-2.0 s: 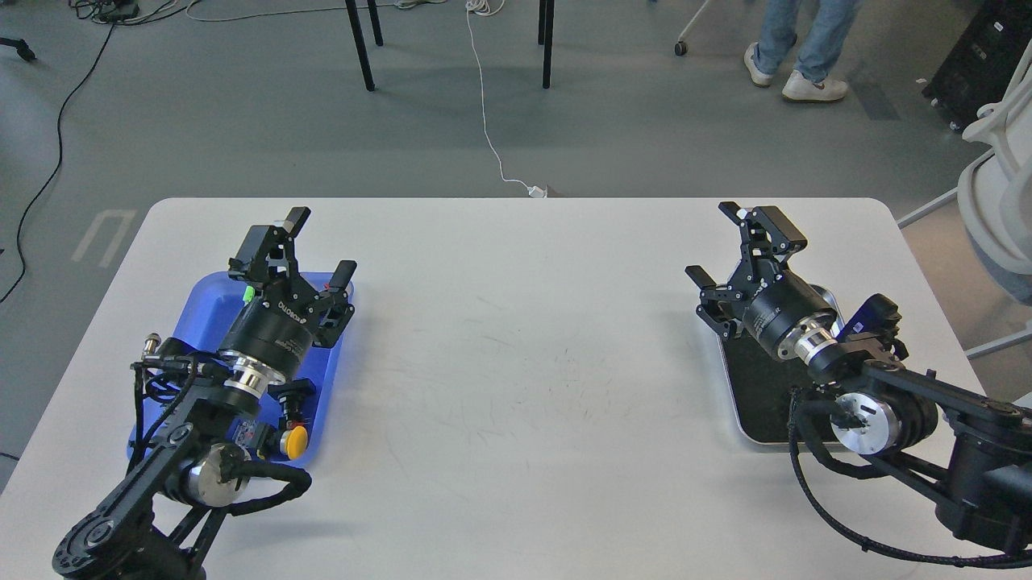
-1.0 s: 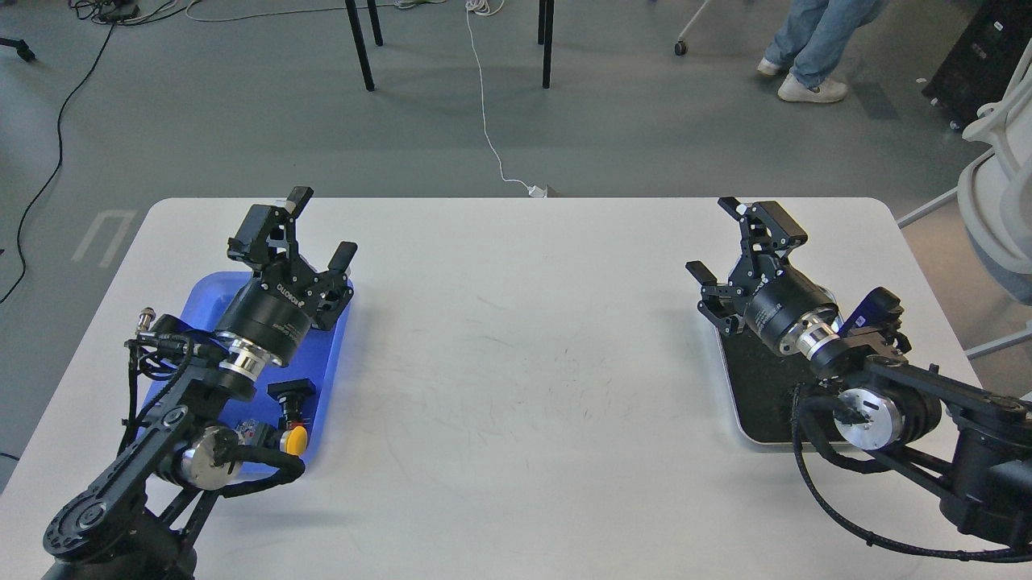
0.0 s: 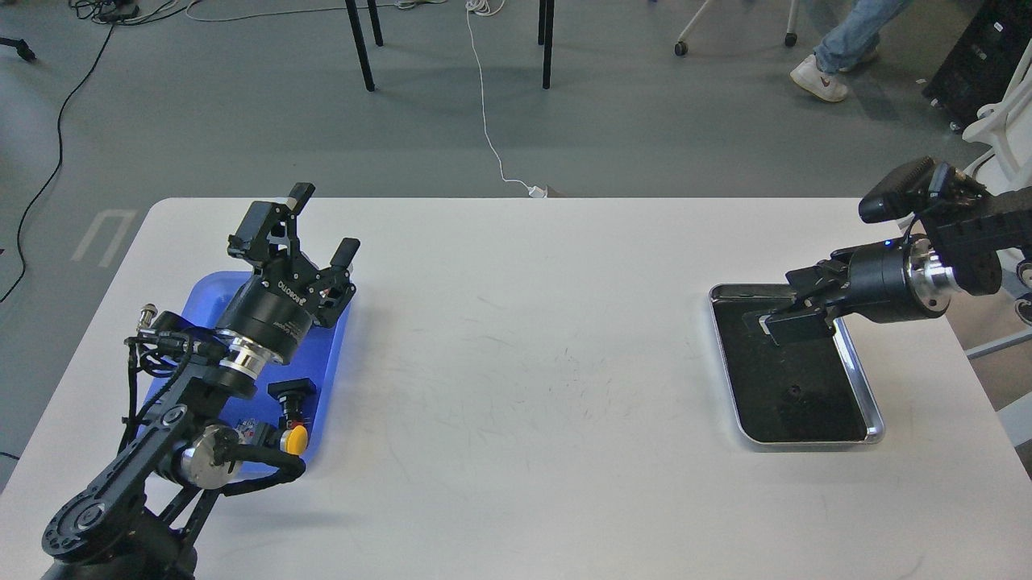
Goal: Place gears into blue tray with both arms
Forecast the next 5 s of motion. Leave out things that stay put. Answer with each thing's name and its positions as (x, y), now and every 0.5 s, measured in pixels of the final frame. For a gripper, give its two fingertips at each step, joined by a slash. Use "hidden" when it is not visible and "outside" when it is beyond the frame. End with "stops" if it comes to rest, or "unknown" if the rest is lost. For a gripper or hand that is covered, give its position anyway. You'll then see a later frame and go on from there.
small black gear: (780, 337) (780, 337) (780, 337) (780, 337) (780, 337) (780, 337) (784, 317) (684, 286) (564, 329) (569, 354) (565, 370)
robot's left gripper: (306, 189)/(351, 239) (308, 187)/(354, 238) (306, 185)/(352, 236) (306, 186)/(352, 236) (307, 184)/(353, 235) (306, 186)/(352, 237) (306, 187)/(353, 237) (305, 186)/(352, 237) (293, 190)/(339, 240) (292, 194)/(338, 244) (291, 204)/(337, 254)
robot's right gripper: (743, 320)/(784, 283) (781, 328)/(809, 297) (772, 341)/(798, 314) (773, 345)/(798, 324) (772, 348)/(792, 331) (773, 344)/(782, 337) (779, 332)/(786, 326) (682, 282)/(688, 276) (551, 334)/(557, 328) (575, 352)/(581, 346) (561, 373)/(568, 366)

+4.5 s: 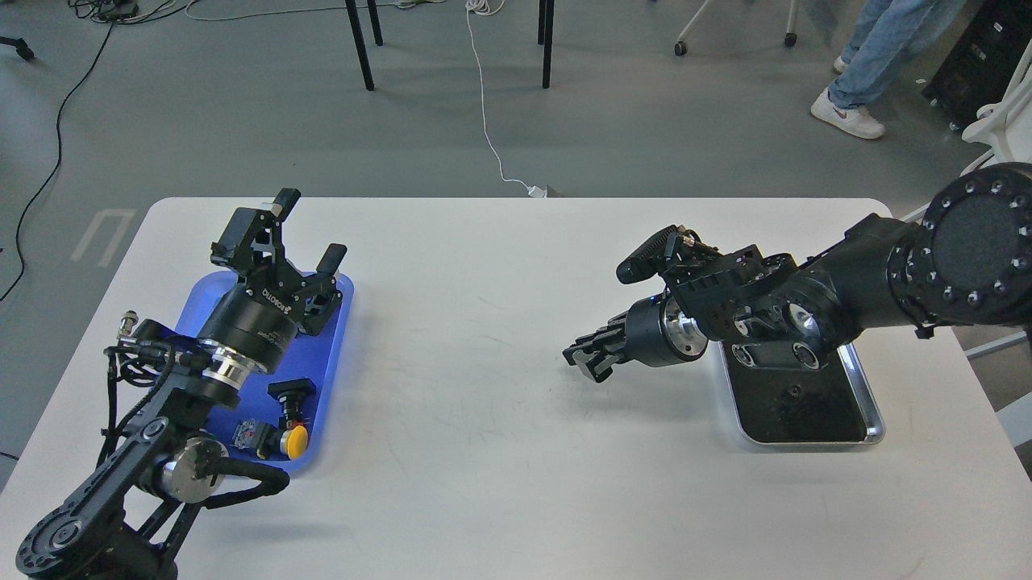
small black gear: (571, 356) (564, 372) (557, 388) (552, 390) (552, 390) (552, 390) (552, 390) (552, 390) (552, 390) (549, 385) (543, 377)
robot's left gripper: (292, 194)/(338, 244) (292, 204)/(337, 254) (291, 211)/(336, 260) (290, 210)/(336, 260) (290, 210)/(335, 260) (303, 211)/(348, 261) (430, 239)/(431, 276) (557, 389)/(529, 334) (571, 400)/(555, 352) (569, 402)/(554, 360) (561, 401)/(557, 393)
robot's right gripper: (573, 356)/(579, 350) (561, 375)/(568, 368) (559, 397)/(567, 387) (545, 404)/(573, 373) (500, 340)/(542, 313) (708, 157)/(702, 214) (813, 215)/(769, 273) (827, 239)/(784, 296) stops

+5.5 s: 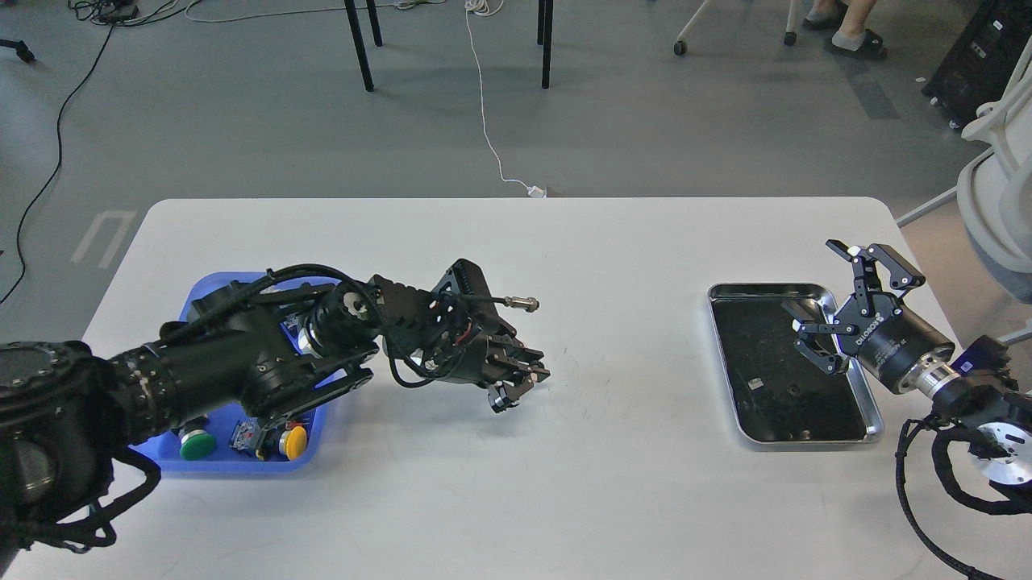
small black gear: (539, 369) (385, 336) (273, 357) (227, 366) (227, 366) hidden hidden hidden hidden hidden hidden
robot's left gripper: (540, 367)/(537, 360) (299, 321)/(293, 314) (242, 353)/(225, 339) (260, 331)/(217, 299) (325, 133)/(333, 181) (297, 214)/(333, 262) (296, 216)/(333, 264) (289, 223)/(328, 270) stops
robot's right gripper: (830, 244)/(788, 300) (823, 244)/(782, 300) (826, 241)/(784, 298) (827, 240)/(785, 297) (833, 238)/(790, 295) (816, 221)/(812, 277) (802, 334)/(849, 310) (795, 400)/(831, 364) (787, 402)/(815, 374) (789, 403)/(808, 385) (794, 399)/(801, 392)

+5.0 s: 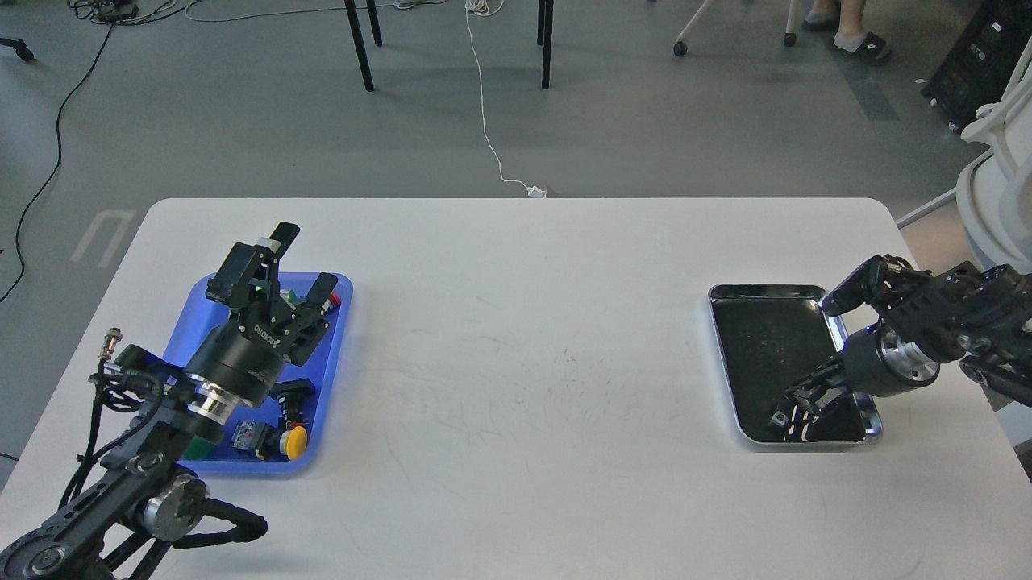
small black gear: (793, 390) (779, 353) (629, 303) (551, 384) (535, 395) stops
robot's left gripper: (290, 228)/(329, 274) (291, 228)/(330, 274) (280, 220)/(321, 267) (273, 218)/(315, 265) (274, 224)/(315, 270) (273, 226)/(314, 272) (274, 224)/(314, 270) (474, 292)/(449, 297) (552, 397)/(528, 343) (554, 404)/(538, 365) (543, 400)/(538, 388)
robot's right gripper: (793, 399)/(800, 392) (782, 358)/(789, 351) (631, 302)/(637, 294) (555, 386)/(561, 377) (537, 403)/(546, 391) (539, 403)/(565, 373) (600, 234)/(632, 256) (785, 163)/(742, 219) (821, 194)/(769, 245) (827, 198)/(776, 249) (826, 202)/(774, 253)

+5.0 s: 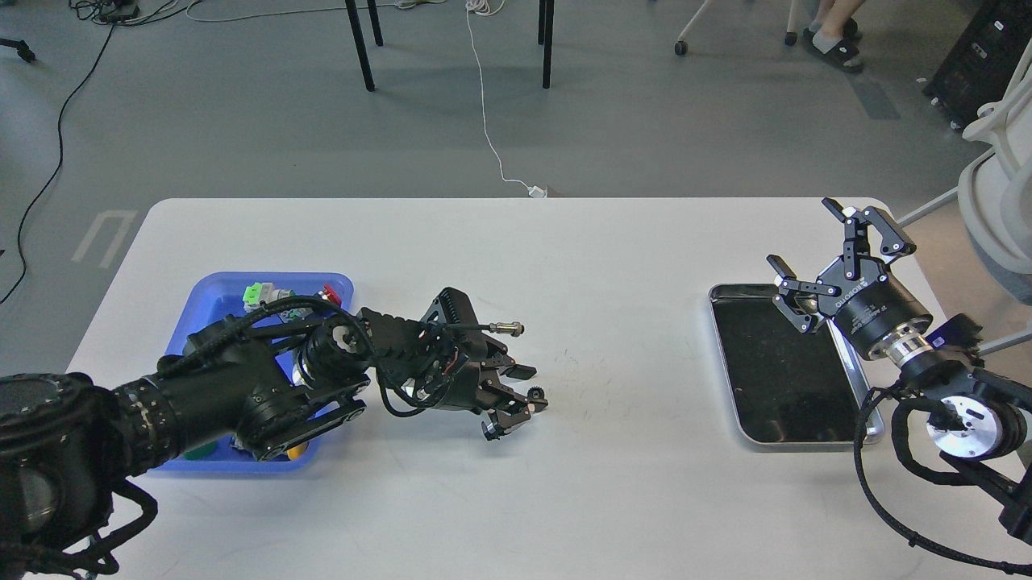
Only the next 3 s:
small black gear: (535, 395) (535, 390) (385, 345) (295, 357) (271, 363) stops
robot's left gripper: (542, 399)/(538, 389) (541, 391)/(538, 384) (366, 338)/(361, 332) (300, 351)/(293, 345) (282, 368)/(267, 355) (300, 305)/(261, 277) (322, 114)/(332, 162)
robot's right gripper: (826, 202)/(774, 253) (825, 202)/(774, 254) (812, 208)/(762, 259) stops

